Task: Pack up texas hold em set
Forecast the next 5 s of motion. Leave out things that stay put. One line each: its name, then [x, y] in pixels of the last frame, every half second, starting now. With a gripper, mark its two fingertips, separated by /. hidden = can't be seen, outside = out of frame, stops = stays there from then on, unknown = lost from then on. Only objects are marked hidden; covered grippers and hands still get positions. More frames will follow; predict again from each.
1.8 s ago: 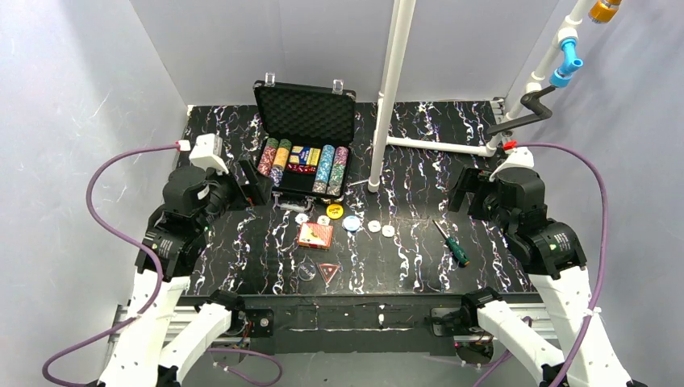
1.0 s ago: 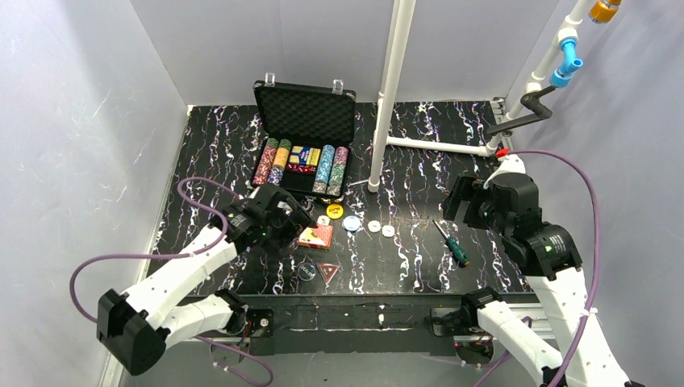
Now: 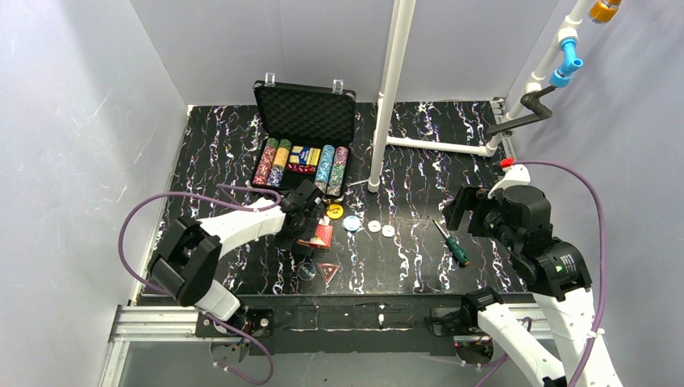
red card box: [315, 235] [315, 236] [313, 233] [302, 199] [293, 170] [297, 177] stops
left gripper: [311, 251]/[320, 222] [312, 251]/[319, 224] [309, 247]/[317, 222] [296, 212]/[306, 188] [288, 182]/[297, 158] [293, 186]/[302, 165] [294, 187]/[302, 167] [294, 187]/[302, 166] [293, 187]/[302, 165] [292, 188]/[304, 166] [300, 212]/[316, 191]
right gripper: [450, 229]/[471, 234] [449, 230]/[471, 236] [449, 231]/[471, 237] [449, 232]/[471, 237] [449, 231]/[471, 236] [449, 230]/[470, 234] [448, 229]/[470, 234] [446, 227]/[468, 232] [445, 227]/[467, 231] [443, 227]/[464, 231] [435, 228]/[455, 234]

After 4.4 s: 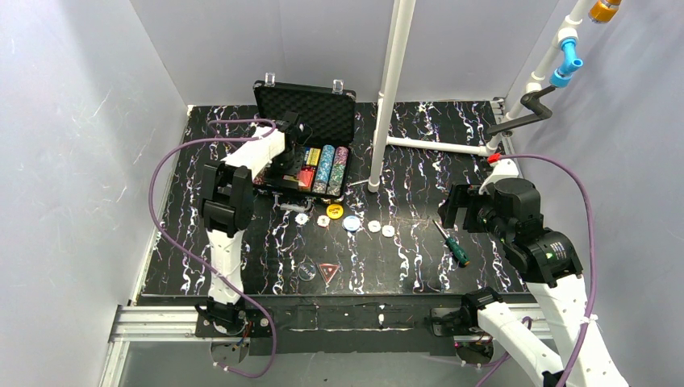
red and black triangular marker: [328, 273] [328, 273] [328, 273] [328, 273] [328, 273] [328, 273] [328, 273] [330, 266] [325, 245] [298, 179] hidden
left gripper: [291, 184]/[301, 161] [298, 208]/[314, 187] [306, 231]/[326, 212] [313, 255]/[339, 237] [318, 272]/[345, 256] [320, 280]/[343, 266] [322, 278]/[342, 266] [323, 271]/[342, 262] [318, 249]/[335, 242] [292, 183]/[307, 175] [294, 166]/[308, 159]
right gripper: [445, 227]/[466, 231] [436, 228]/[457, 234] [428, 230]/[448, 236] [419, 231]/[439, 239] [415, 232]/[434, 241] [417, 232]/[435, 241] stops

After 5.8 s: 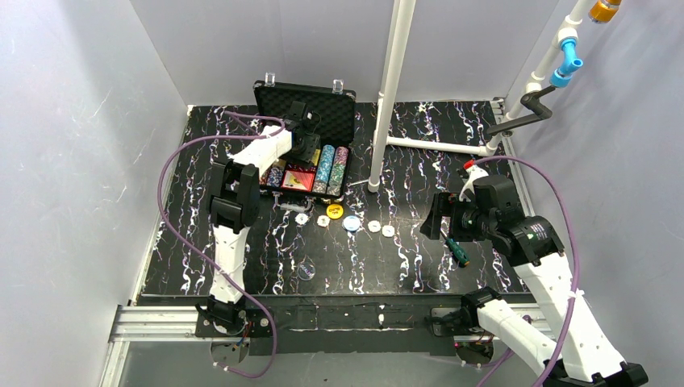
left gripper: [295, 163]/[310, 156] [294, 158]/[312, 150] [295, 141]/[317, 138] [296, 148]/[316, 146] [293, 153]/[316, 151] [295, 148]/[318, 147] [298, 141]/[320, 140] [301, 128]/[321, 127] [297, 144]/[316, 144] [295, 162]/[314, 161] [297, 165]/[314, 163]

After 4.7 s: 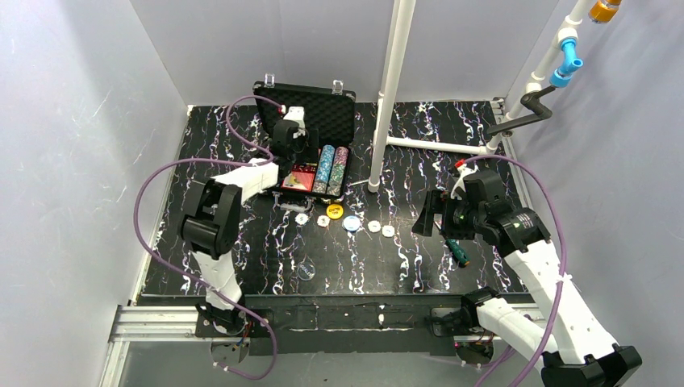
blue round button: [351, 223] [351, 223] [351, 223] [351, 223] [351, 223] [351, 223] [351, 223] [351, 223] [351, 224] [351, 219] [329, 198]
left gripper: [296, 165]/[314, 163] [297, 165]/[314, 163] [298, 165]/[314, 163] [299, 166]/[314, 164] [323, 205]/[340, 204] [350, 242]/[369, 243] [349, 229]/[370, 233] [344, 224]/[364, 228] [342, 223]/[359, 226] [343, 217]/[359, 219] [322, 196]/[338, 198]
right gripper: [411, 230]/[431, 236] [411, 230]/[430, 236] [411, 230]/[430, 236] [410, 230]/[430, 236] [415, 231]/[433, 240] [420, 232]/[438, 245] stops

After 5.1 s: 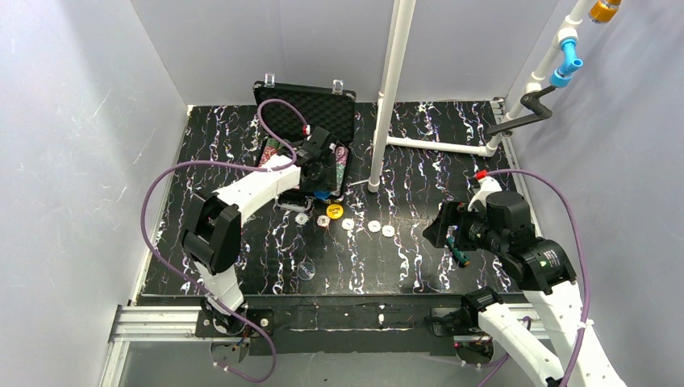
blue round button: [322, 192] [304, 188] [303, 185] [303, 184] hidden hidden [303, 184] hidden [303, 184] [303, 184] hidden
left gripper: [314, 190]/[330, 192] [297, 186]/[313, 188] [296, 183]/[312, 184] [294, 183]/[313, 183] [291, 204]/[311, 204] [311, 209]/[331, 211] [324, 213]/[344, 215] [325, 213]/[342, 215] [327, 216]/[343, 217] [326, 215]/[342, 216] [316, 203]/[332, 204]

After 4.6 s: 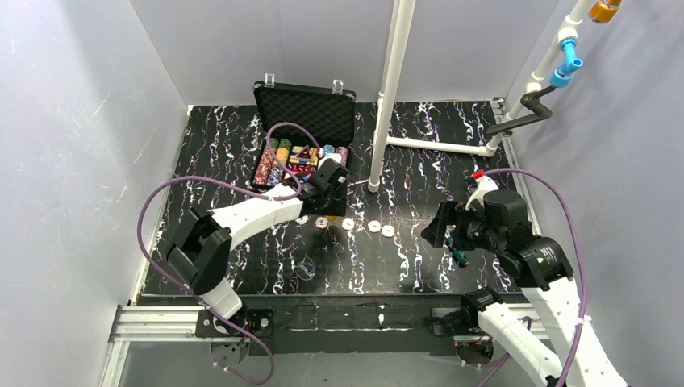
yellow round button: [333, 214] [320, 200] [308, 186] stops
left gripper: [326, 214]/[342, 215] [313, 199]/[329, 201] [300, 185]/[316, 186] [296, 181]/[312, 182] [294, 181]/[312, 180] [287, 201]/[306, 199] [271, 223]/[290, 220] [258, 241]/[277, 237] [254, 252]/[274, 246] [259, 249]/[278, 242] [264, 246]/[283, 239]
right gripper: [421, 234]/[438, 247] [420, 233]/[438, 246] [419, 232]/[437, 244] [419, 232]/[437, 244] [419, 232]/[437, 244] [417, 234]/[435, 244] [388, 241]/[406, 243] [349, 239]/[367, 237] [320, 233]/[338, 232] [313, 235]/[329, 237] [305, 236]/[320, 241]

